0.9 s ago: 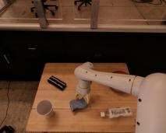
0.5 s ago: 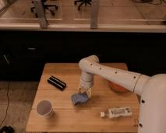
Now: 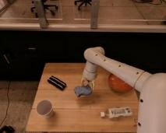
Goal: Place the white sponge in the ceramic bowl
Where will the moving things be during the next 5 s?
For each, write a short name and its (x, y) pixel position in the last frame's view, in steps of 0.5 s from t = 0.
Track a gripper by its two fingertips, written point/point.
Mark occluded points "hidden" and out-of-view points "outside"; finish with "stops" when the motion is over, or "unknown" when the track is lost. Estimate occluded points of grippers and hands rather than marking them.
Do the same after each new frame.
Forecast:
blue sponge: (83, 91) (87, 86) (92, 82) (97, 79) (101, 76) (107, 74) (112, 73) (114, 73) (116, 73) stops
robot's right gripper: (87, 89)/(85, 89) (90, 85)/(88, 84) (95, 81)/(93, 80) (100, 78)/(98, 77) (104, 76)/(103, 75) (110, 75)/(108, 74) (116, 74)/(114, 73) (118, 74)/(116, 72) (119, 74)/(117, 73) stops

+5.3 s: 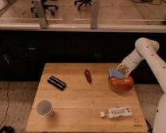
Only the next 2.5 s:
blue sponge: (117, 74) (117, 74) (117, 74) (117, 75) (115, 77) (114, 79)
robot's right gripper: (120, 75)/(118, 73) (121, 76)/(118, 73) (122, 78)/(116, 72) (123, 79)/(116, 72) (125, 80)/(115, 70) (125, 80)/(115, 71)

